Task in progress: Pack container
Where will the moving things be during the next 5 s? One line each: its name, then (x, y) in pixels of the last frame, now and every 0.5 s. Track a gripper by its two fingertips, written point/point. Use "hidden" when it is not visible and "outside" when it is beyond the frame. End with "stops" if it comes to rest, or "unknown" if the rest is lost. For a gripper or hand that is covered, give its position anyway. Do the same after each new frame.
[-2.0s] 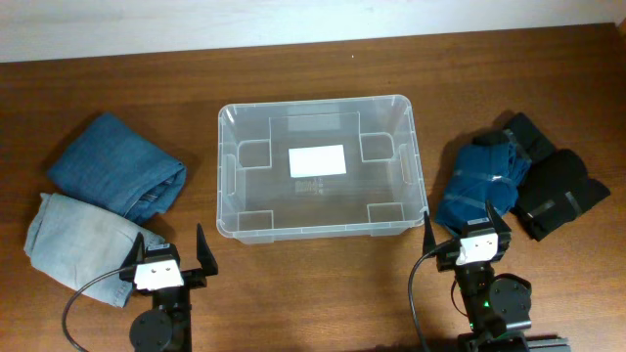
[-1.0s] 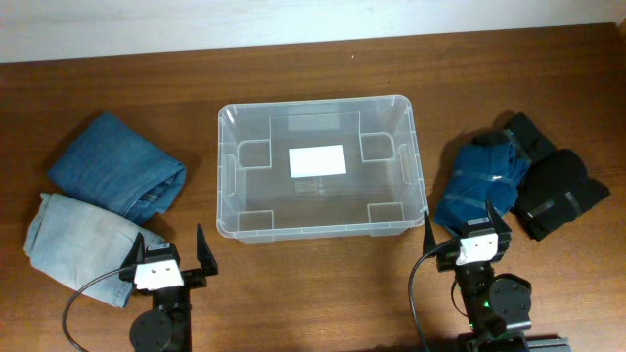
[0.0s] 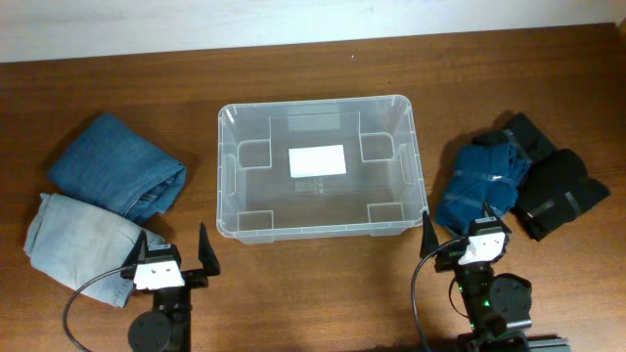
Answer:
blue taped garment bundle: (479, 193) (479, 193) (479, 193) (475, 193) (492, 168) (408, 130) (332, 150) (277, 178) stops
robot's left gripper: (146, 231)/(201, 224) (127, 192)/(188, 185) (136, 175)/(195, 169) (135, 171)/(195, 166) (135, 171)/(194, 166) (133, 175)/(192, 169) (77, 210)/(134, 185) stops
robot's right gripper: (426, 213)/(476, 206) (459, 182)/(516, 185) (502, 172)/(548, 194) (464, 185)/(492, 207) (479, 178)/(482, 180) (418, 119)/(423, 118) (281, 156)/(286, 156) (259, 182)/(299, 186) (453, 95)/(504, 117) (571, 186)/(598, 229) (544, 196)/(556, 222)

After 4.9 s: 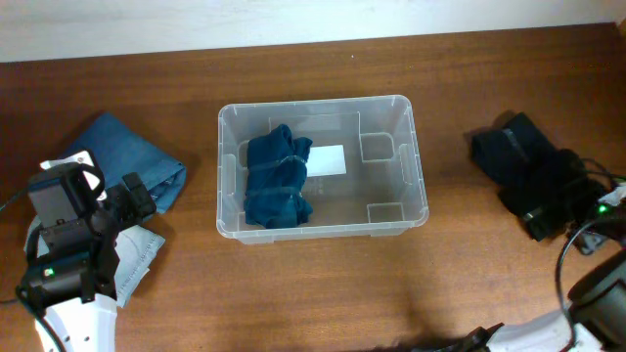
large black taped garment bundle: (553, 194) (543, 178) (533, 103) (399, 154) (369, 172) stops
small black taped garment bundle: (512, 149) (512, 149) (512, 149) (512, 149) (512, 149) (512, 149) (511, 149) (508, 151) (488, 142) (442, 118) (354, 137)
robot's right gripper: (545, 193)/(562, 228) (544, 204)/(544, 206) (508, 132)/(509, 133) (367, 170)/(368, 170) (353, 169)/(396, 159) (506, 97)/(557, 120) (514, 146)/(540, 174) (494, 146)/(518, 173) (503, 158)/(507, 163) (517, 122)/(518, 122) (366, 148)/(367, 148)

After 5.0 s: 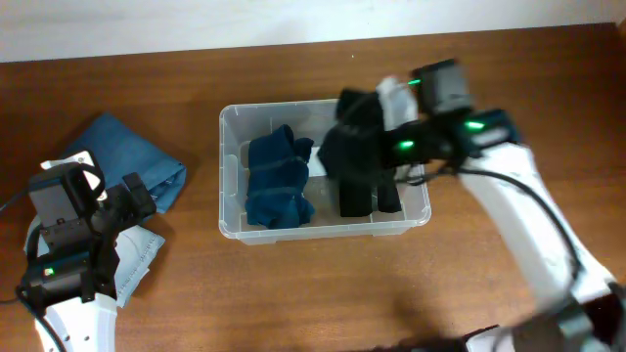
small black taped garment bundle: (354, 137) (335, 176) stops
folded light blue jeans: (93, 248) (93, 248) (93, 248) (93, 248) (93, 248) (93, 248) (97, 244) (99, 203) (187, 158) (343, 144) (364, 163)
robot's left gripper: (81, 209)/(136, 184) (81, 210)/(137, 185) (82, 215)/(137, 190) (43, 298)/(72, 248) (60, 298)/(84, 250) (63, 298)/(86, 251) (88, 275)/(100, 243) (101, 244)/(104, 237) (162, 156)/(168, 153) (345, 162)/(352, 165) (347, 175)/(354, 176)
robot's right gripper: (366, 148)/(367, 148) (328, 191)/(360, 184) (366, 122)/(417, 107) (410, 138)/(459, 135) (409, 138)/(458, 136) (409, 138)/(458, 135) (409, 138)/(459, 135) (409, 139)/(459, 136) (456, 127)/(507, 138) (523, 136)/(573, 162) (522, 136)/(572, 162)

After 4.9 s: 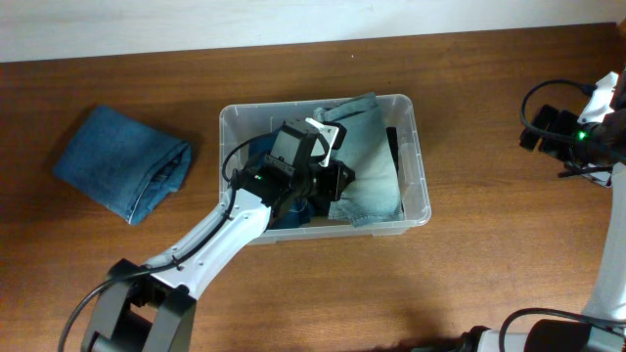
clear plastic bin: (324, 168) (331, 172) (331, 176) (331, 179) (331, 179) (330, 179) (328, 179) (324, 174) (320, 171) stops
large black taped garment bundle: (371, 172) (378, 178) (378, 183) (378, 186) (378, 186) (377, 186) (376, 186) (371, 180) (367, 175) stops
folded light blue jeans: (362, 161) (373, 168) (373, 174) (374, 178) (372, 179) (368, 180) (366, 180) (361, 175) (355, 170) (350, 166) (350, 166)
robot's left gripper: (347, 174)/(354, 175) (365, 178)/(371, 180) (345, 175)/(380, 179) (351, 109)/(371, 118) (361, 155)/(374, 161) (284, 87)/(313, 95) (222, 94)/(255, 96) (222, 94)/(255, 96) (220, 96)/(254, 98) (95, 131)/(134, 112) (95, 198)/(120, 170)
robot's right gripper: (522, 136)/(572, 162) (522, 136)/(572, 162) (522, 136)/(572, 162) (522, 136)/(572, 162) (518, 137)/(567, 163) (463, 187)/(487, 195) (406, 213)/(431, 217) (385, 181)/(410, 185) (376, 158)/(410, 161) (441, 120)/(484, 127) (447, 133)/(492, 140)

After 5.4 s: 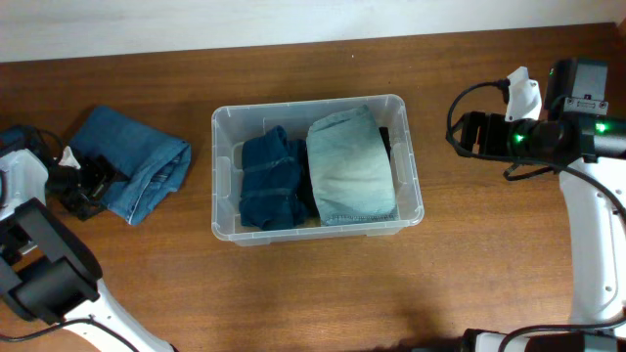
folded dark blue jeans: (127, 163) (128, 161) (127, 156) (174, 114) (247, 134) (290, 164) (300, 157) (311, 134) (312, 137) (307, 161) (295, 164)
robot's left gripper: (108, 205)/(130, 177) (120, 194)/(128, 181) (122, 179)/(124, 176) (153, 113)/(158, 111) (267, 173)/(273, 174) (282, 173)/(288, 176) (295, 166)/(300, 170) (306, 146)/(310, 150) (307, 119)/(312, 124) (298, 161)/(304, 163) (254, 174)/(271, 180)

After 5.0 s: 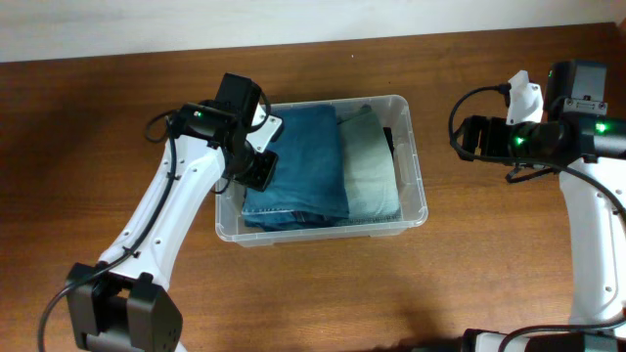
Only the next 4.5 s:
robot's left gripper: (254, 174)/(271, 180) (259, 107)/(265, 109) (307, 154)/(307, 154) (281, 141)/(292, 145) (165, 99)/(218, 103) (131, 124)/(191, 126) (132, 238)/(195, 239) (144, 279)/(204, 280) stops
robot's right gripper: (452, 140)/(499, 148) (452, 140)/(499, 148) (452, 140)/(499, 148) (451, 141)/(498, 148) (407, 121)/(456, 112) (430, 140)/(488, 129) (442, 228)/(499, 215) (440, 243)/(495, 232) (446, 240)/(504, 230) (425, 212)/(477, 201)

